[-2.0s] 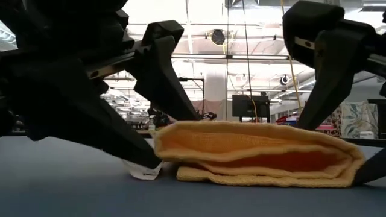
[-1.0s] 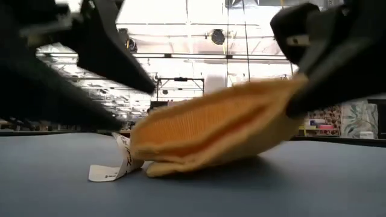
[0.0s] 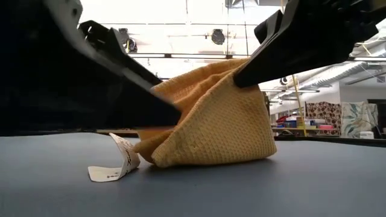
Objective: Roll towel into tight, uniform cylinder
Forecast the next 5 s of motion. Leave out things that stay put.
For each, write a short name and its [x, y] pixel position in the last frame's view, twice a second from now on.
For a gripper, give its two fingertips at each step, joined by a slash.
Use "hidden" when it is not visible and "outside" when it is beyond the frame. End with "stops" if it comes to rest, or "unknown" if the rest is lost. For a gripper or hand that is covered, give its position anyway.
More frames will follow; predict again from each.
yellow waffle towel with paper tag: [211, 118] [210, 116] [209, 117] [220, 113] [257, 95] [273, 108] [281, 126] [279, 127] [265, 130] [251, 133] [239, 134]
robot's left gripper: [172, 91]/[176, 113] [174, 133]/[186, 168] [174, 123]/[181, 139] [172, 116]/[172, 118] [214, 75]/[214, 74] [235, 84]/[236, 82] [236, 113]/[236, 112] [234, 116]/[236, 113] [204, 119]/[208, 108] [155, 93]/[146, 65] [200, 110]/[228, 105]
robot's right gripper: [235, 79]/[235, 79] [232, 77]/[232, 77] [233, 77]/[233, 77] [296, 94]/[293, 95] [370, 92]/[344, 95] outside/[351, 106] [338, 145]/[301, 124] [318, 144]/[315, 143] [293, 153]/[293, 153] [269, 163]/[269, 163] [269, 142]/[269, 142]

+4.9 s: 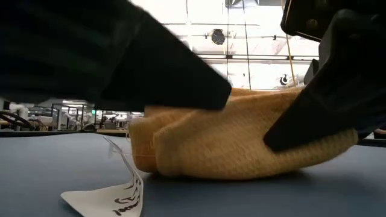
yellow waffle towel with paper tag: [240, 135] [237, 128] [240, 126] [251, 129] [263, 133] [246, 145] [239, 154] [260, 138] [265, 124] [264, 111] [264, 118]
robot's left gripper: [200, 101]/[223, 81] [210, 125]/[222, 130] [226, 83]/[227, 81] [232, 114]/[233, 113] [226, 127]/[227, 126] [225, 114]/[226, 110] [227, 123]/[228, 120] [236, 112]/[237, 108] [238, 79]/[238, 74] [235, 75]/[234, 71] [231, 100]/[231, 95]
robot's right gripper: [268, 141]/[268, 141] [266, 140]/[266, 140] [288, 110]/[277, 119] outside outside [343, 154]/[275, 120] [335, 183]/[277, 147] [378, 106]/[304, 110] [375, 20]/[329, 59] [342, 67]/[300, 94] [341, 87]/[340, 88]

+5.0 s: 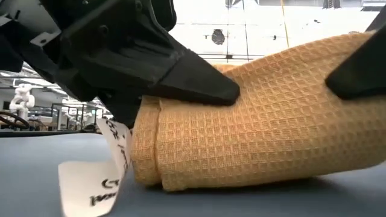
yellow waffle towel with paper tag: [264, 118] [250, 125] [235, 132] [224, 138] [227, 141] [230, 144] [246, 148] [265, 153] [279, 154] [289, 153] [296, 155]
robot's left gripper: [231, 100]/[231, 95] [210, 141]/[212, 134] [165, 100]/[140, 63] outside [166, 72]/[137, 81] [173, 97]/[153, 137] [179, 115]/[175, 123] [224, 152]/[225, 151] [271, 137]/[273, 134] [284, 141]/[287, 138] [277, 155]/[280, 152]
robot's right gripper: [341, 87]/[340, 88] [300, 163]/[300, 163] [298, 130]/[298, 130] [288, 124]/[288, 124] [271, 126]/[271, 126] [270, 126]/[270, 126] [280, 128]/[280, 128] outside/[377, 196] outside outside/[342, 150] outside/[330, 157]

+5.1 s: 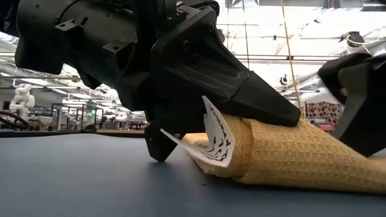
yellow waffle towel with paper tag: [297, 156] [283, 159] [283, 157] [278, 155] [275, 153] [271, 153] [279, 151] [287, 150] [290, 150] [288, 151] [286, 151]
robot's left gripper: [277, 154]/[280, 152] [258, 155]/[281, 134] outside [245, 85]/[274, 77] [225, 147]/[238, 176] [217, 178]/[223, 192] [223, 179]/[225, 180] [237, 180]/[241, 177] [246, 172]/[249, 168] [241, 148]/[256, 133] [218, 80]/[217, 65]
robot's right gripper: outside/[336, 177] outside [373, 210]/[368, 209] [283, 163]/[282, 165] [285, 162]/[284, 163] [284, 157]/[283, 163] outside/[340, 88] outside/[332, 123] [375, 181]/[336, 173] [361, 181]/[357, 181] [366, 183]/[364, 183]

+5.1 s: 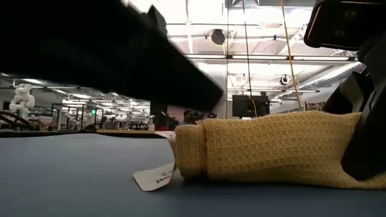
yellow waffle towel with paper tag: [286, 151] [287, 151] [297, 149] [305, 153] [305, 153] [303, 153] [303, 154] [303, 154] [304, 153] [305, 154] [304, 162]
robot's left gripper: [220, 92]/[217, 91] [236, 141]/[243, 162] [230, 174]/[231, 174] [244, 179]/[247, 176] [243, 181]/[246, 178] [239, 185]/[243, 181] [239, 186]/[243, 181] [241, 182]/[248, 175] [243, 181]/[248, 176] stops
robot's right gripper: [366, 183]/[364, 183] [365, 183]/[364, 183] outside/[384, 149] outside outside/[348, 142] outside outside/[358, 109] outside/[335, 159] outside/[358, 66] outside/[353, 92] outside/[319, 147]

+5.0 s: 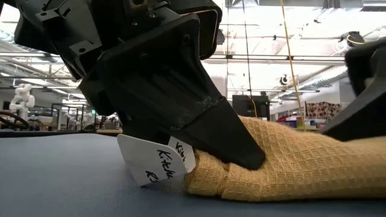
yellow waffle towel with paper tag: [304, 162] [302, 162] [296, 157] [291, 155] [288, 157] [287, 159] [285, 159] [278, 160] [272, 161] [264, 159] [259, 155]
robot's left gripper: [244, 180]/[250, 174] [241, 172]/[263, 149] [228, 49]/outside [214, 72]/[215, 51] [240, 99]/[244, 111] [226, 152]/[225, 175] [221, 156]/[224, 172] [211, 174]/[212, 175] [205, 176]/[206, 174] [182, 194]/[182, 192] [168, 195]/[160, 193]
robot's right gripper: outside/[319, 147] outside/[318, 173] outside/[318, 185] outside/[307, 187] outside/[300, 187] outside/[297, 186] outside/[296, 184] outside/[320, 60] outside/[351, 121] [355, 187]/[295, 158] [318, 194]/[305, 189]

